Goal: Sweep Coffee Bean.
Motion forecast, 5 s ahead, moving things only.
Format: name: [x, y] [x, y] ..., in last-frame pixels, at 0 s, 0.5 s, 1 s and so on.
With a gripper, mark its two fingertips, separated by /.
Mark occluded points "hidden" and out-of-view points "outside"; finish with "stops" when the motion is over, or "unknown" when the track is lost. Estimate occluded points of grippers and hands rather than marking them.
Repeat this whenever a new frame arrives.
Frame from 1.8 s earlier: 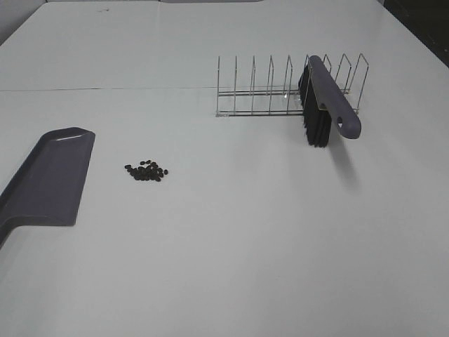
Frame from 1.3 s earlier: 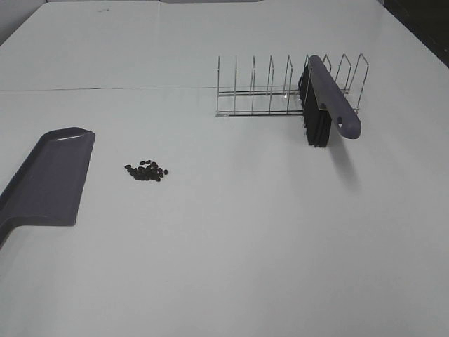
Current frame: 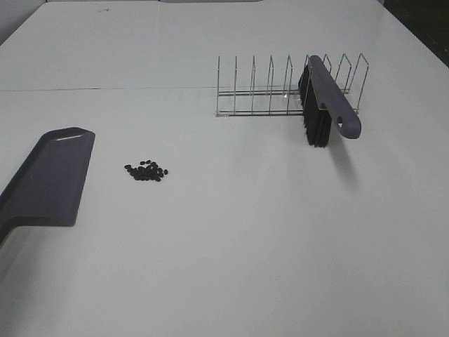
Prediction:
dark gray dustpan: [36, 197] [36, 197] [36, 197] [36, 197] [36, 197] [33, 195] [31, 194] [31, 194] [31, 194] [29, 194] [27, 187]
left gripper: outside outside outside outside [0, 243]/[11, 246] [0, 247]/[6, 250] [0, 244]/[2, 246] [0, 244]/[2, 246] [0, 244]/[2, 246] [0, 244]/[0, 246] [0, 236]/[0, 238]
right gripper: outside outside outside outside outside outside outside outside [417, 87]/[448, 86] [368, 45]/[422, 44] [337, 51]/[386, 48]

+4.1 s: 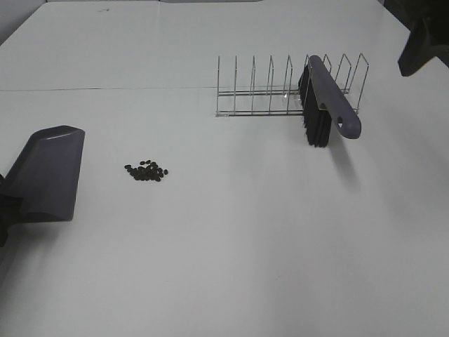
dark gray dustpan: [31, 194] [29, 194] [26, 185] [25, 178] [25, 178] [25, 178] [24, 181] [28, 189] [45, 194] [61, 194] [72, 195]
gray brush with black bristles: [326, 103] [326, 103] [326, 103] [326, 103] [326, 103] [333, 105] [347, 88] [364, 71] [358, 107] [308, 134] [232, 161]
left gripper: [0, 244]/[2, 246] [0, 244]/[0, 245] [0, 233]/[0, 235] [0, 225]/[0, 227] [0, 225]/[0, 227] [0, 226]/[0, 228] [0, 228]/[0, 230] [0, 232]/[0, 236] [0, 235]/[6, 239] [4, 236]/[21, 240] [14, 239]/[33, 242]
right gripper: [404, 76]/[448, 74] [356, 38]/[412, 36] [330, 55]/[377, 53] [310, 72]/[346, 70] [314, 89]/[335, 90] [319, 94]/[338, 92] [331, 77]/[350, 73] [346, 59]/[369, 53] [336, 97]/[358, 90] [283, 127]/[301, 118] [207, 151]/[225, 144]

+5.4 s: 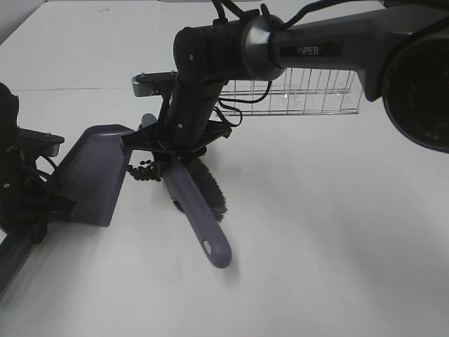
dark gray dustpan: [76, 194] [76, 194] [79, 193] [84, 195] [93, 201] [94, 201] [93, 199] [82, 192] stops
gray brush with black bristles: [188, 186] [131, 179] [160, 139] [226, 116] [251, 159] [162, 176] [169, 125] [278, 113] [329, 123] [349, 127] [335, 118]
pile of coffee beans: [147, 171] [81, 189] [77, 190] [82, 191] [93, 195] [94, 196] [93, 193] [81, 189] stops
left gripper: [18, 239]/[39, 243] [19, 239]/[39, 243] [24, 239]/[44, 242] [28, 240]/[48, 243] [36, 245]/[56, 248] [38, 245]/[58, 248] [37, 243]/[58, 246] [28, 239]/[49, 242] stops
right gripper: [161, 171]/[180, 164] [119, 159]/[141, 154] [149, 123]/[171, 119] [209, 104]/[231, 95] [225, 147]/[245, 137] [147, 158]/[169, 151] [159, 108]/[182, 104] [261, 102]/[283, 95] [312, 112]/[334, 105] [333, 117]/[354, 110] [321, 107]/[341, 102]

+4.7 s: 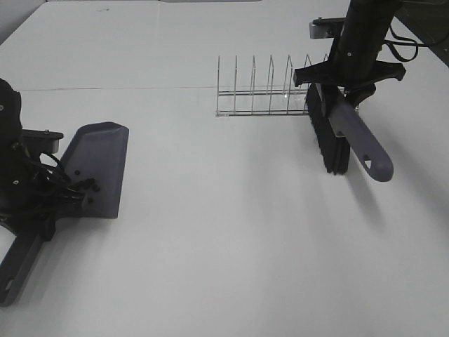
dark gray dustpan: [79, 190] [79, 190] [81, 190] [81, 189] [82, 189] [86, 185] [94, 173] [102, 161] [107, 155] stops
gray brush with black bristles: [342, 126] [330, 112] [326, 105] [327, 104] stops
pile of coffee beans: [78, 187] [78, 187] [79, 187] [80, 186] [80, 186] [83, 183] [92, 172] [100, 162] [105, 156] stops
left gripper: [28, 239]/[48, 241] [30, 239]/[50, 241] [32, 237]/[52, 239] [32, 237]/[53, 239] [33, 236]/[53, 238] [38, 231]/[58, 233] [50, 216]/[68, 218] [62, 201]/[79, 203] [54, 182]/[94, 184] [23, 142]/[83, 148] [4, 104]/[52, 111]
right gripper: [326, 116]/[346, 110] [318, 99]/[337, 96] [316, 94]/[335, 91] [319, 78]/[346, 76] [323, 62]/[356, 60] [339, 56]/[373, 55] [381, 70]/[402, 69] [424, 84]/[431, 84] outside outside outside

